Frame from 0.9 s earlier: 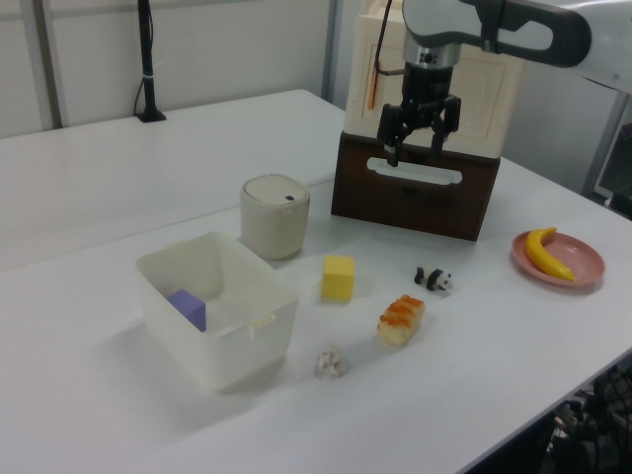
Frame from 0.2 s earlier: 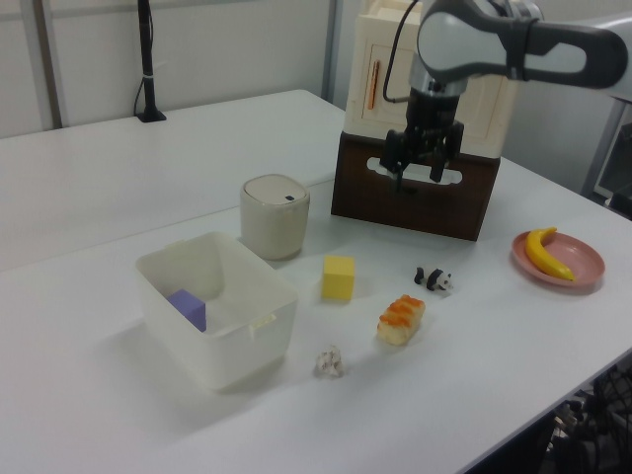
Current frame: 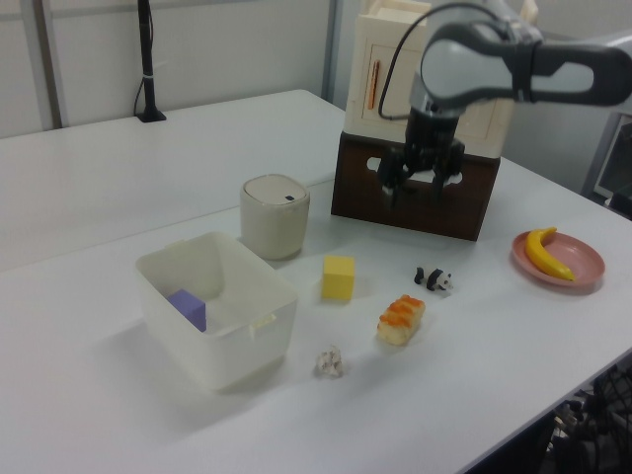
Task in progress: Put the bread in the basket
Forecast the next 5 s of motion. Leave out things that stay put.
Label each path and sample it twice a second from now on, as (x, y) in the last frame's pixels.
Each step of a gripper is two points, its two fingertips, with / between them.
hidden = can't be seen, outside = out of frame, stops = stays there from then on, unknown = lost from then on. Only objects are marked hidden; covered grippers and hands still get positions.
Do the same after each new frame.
toy bread roll: (401, 320) (401, 320) (401, 320) (399, 318) (388, 302) (355, 256) (307, 215) (239, 259) (227, 276) (233, 309) (237, 330)
gripper: (432, 197)/(391, 204) (430, 262)/(383, 256) (428, 296)/(383, 280) (425, 326)/(383, 314) (401, 312)/(386, 309) (357, 253)/(350, 251) (314, 203)/(307, 201) (236, 251)/(228, 249) (225, 278)/(208, 277) (246, 263)/(195, 258) (308, 230)/(261, 236)

